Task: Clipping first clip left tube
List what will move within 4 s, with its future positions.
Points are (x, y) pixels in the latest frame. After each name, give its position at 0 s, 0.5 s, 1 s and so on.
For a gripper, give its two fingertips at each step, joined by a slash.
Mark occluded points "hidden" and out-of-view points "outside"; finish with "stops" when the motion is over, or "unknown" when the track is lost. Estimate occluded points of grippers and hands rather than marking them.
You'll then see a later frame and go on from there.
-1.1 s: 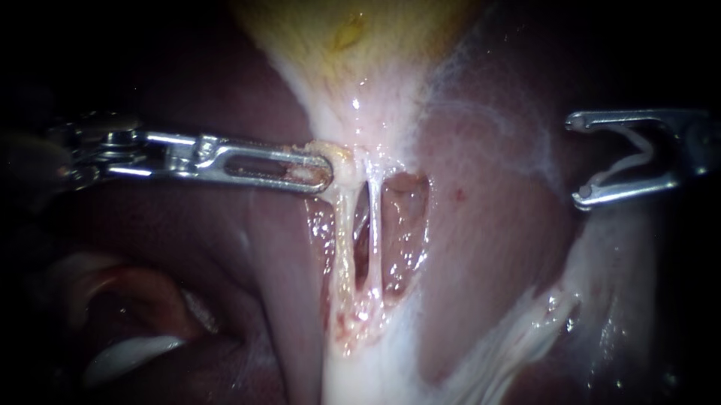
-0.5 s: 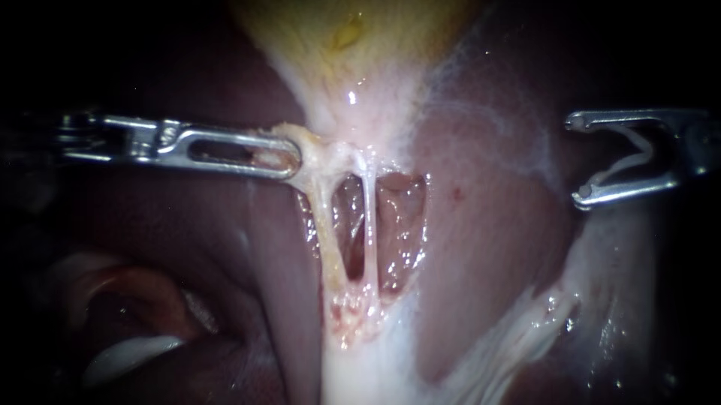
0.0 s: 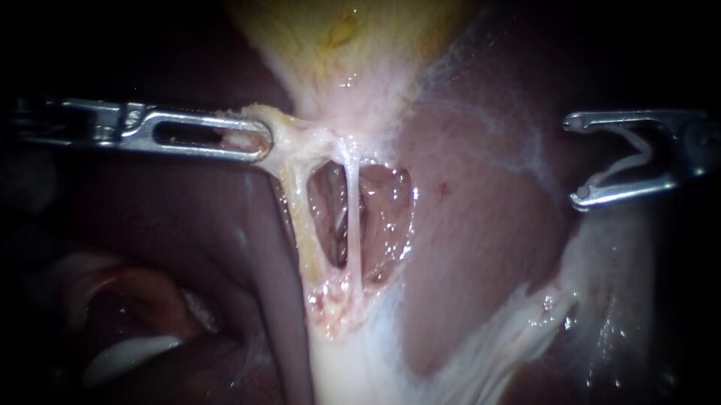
white surgical clip: (616, 159) (547, 188) (479, 218) (415, 245) (373, 258) (339, 268) (320, 280) (310, 285) (300, 285)
right gripper: (564, 120)/(572, 204) (502, 153)/(502, 231) (439, 185)/(431, 258) (381, 214)/(368, 282) (342, 229)/(329, 292) (312, 241)/(297, 302) (286, 256)/(280, 315) (270, 270)/(271, 313) (262, 280)/(263, 299)

